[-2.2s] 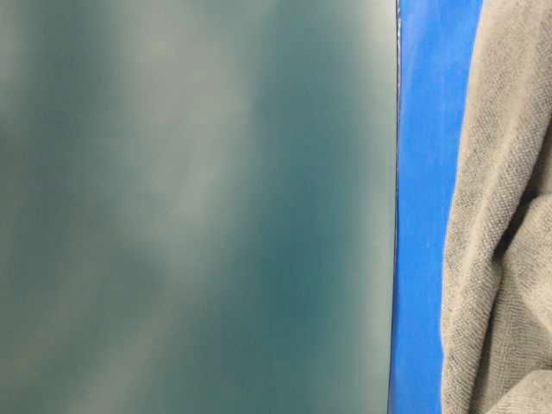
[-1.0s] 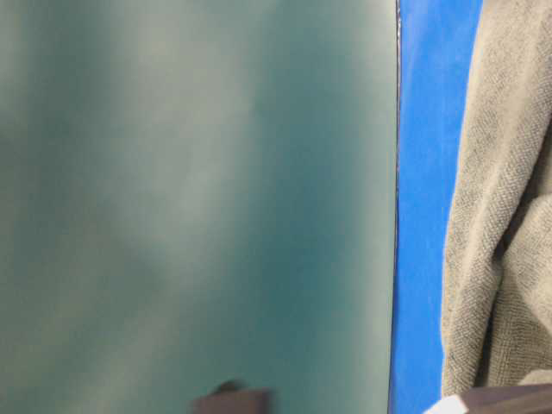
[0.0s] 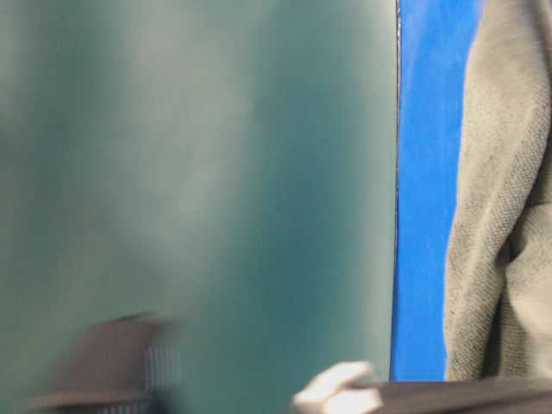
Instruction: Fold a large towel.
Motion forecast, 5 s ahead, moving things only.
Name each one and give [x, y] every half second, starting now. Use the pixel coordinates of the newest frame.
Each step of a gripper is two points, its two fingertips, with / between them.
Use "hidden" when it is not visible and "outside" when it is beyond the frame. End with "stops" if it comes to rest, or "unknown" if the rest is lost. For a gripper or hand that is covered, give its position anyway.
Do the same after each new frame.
large grey-beige towel: [511, 217] [342, 228] [237, 211] [182, 219] [256, 208] [289, 207] [351, 207] [424, 207] [467, 207] [490, 207] [504, 207]

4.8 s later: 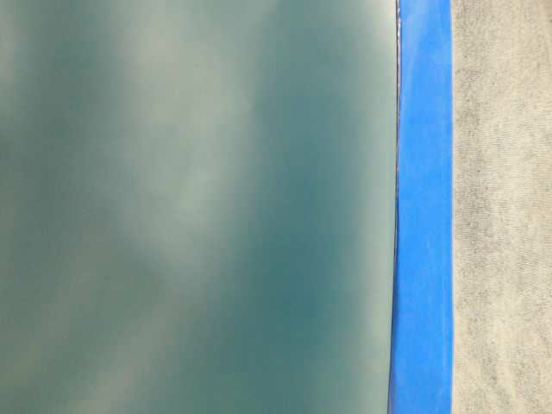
large grey-beige towel: [504, 207] [504, 207] [504, 207] [504, 207] [494, 202] [414, 201] [353, 219] [287, 151] [293, 61] [358, 26] [417, 70]
right gripper: outside outside outside outside outside outside [149, 56]/[156, 53] [140, 143]/[146, 140] [153, 101]/[160, 98] outside outside

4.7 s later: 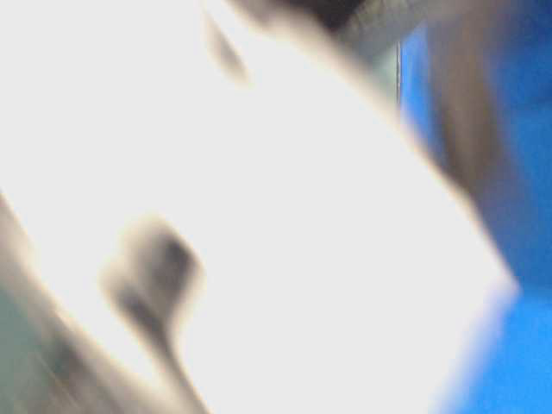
large grey-beige towel: [388, 17] [436, 106] [475, 177] [480, 177] [484, 177] [487, 177] [487, 177] [487, 177] [481, 177] stops
left gripper: outside outside [534, 332]/[534, 349] [447, 313]/[450, 325] [361, 293]/[366, 301] [302, 276]/[309, 280] [359, 270]/[364, 277] [415, 265]/[419, 273] [420, 289]/[425, 298] [423, 314]/[429, 325] [426, 335]/[433, 347]
right gripper: outside outside [326, 203]/[331, 197] [327, 146]/[332, 141] [329, 90]/[333, 84] [338, 49]/[342, 44] [382, 75]/[387, 68] [427, 100]/[432, 93] outside outside outside

